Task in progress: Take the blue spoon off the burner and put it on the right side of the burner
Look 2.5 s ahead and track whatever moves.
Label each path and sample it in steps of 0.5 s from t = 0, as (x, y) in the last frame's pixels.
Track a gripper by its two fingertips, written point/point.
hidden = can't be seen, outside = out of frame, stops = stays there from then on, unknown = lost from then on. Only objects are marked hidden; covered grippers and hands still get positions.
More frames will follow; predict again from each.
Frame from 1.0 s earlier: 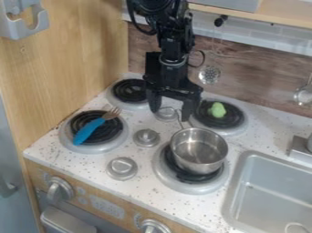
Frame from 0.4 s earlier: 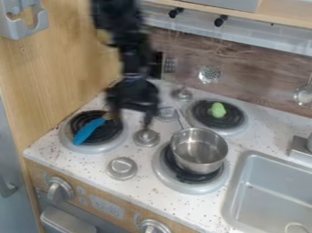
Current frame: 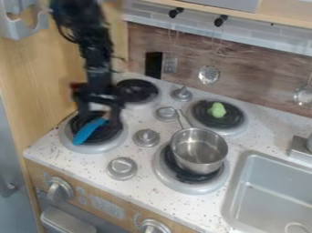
blue-handled fork: (95, 126) (95, 126) (94, 126) (101, 129) (115, 134) (126, 138)
black robot gripper: (83, 121)/(114, 127) (77, 117)/(106, 124) (81, 127)/(108, 133) (91, 130)/(112, 135) (107, 133)/(124, 137) (120, 136)/(134, 139)

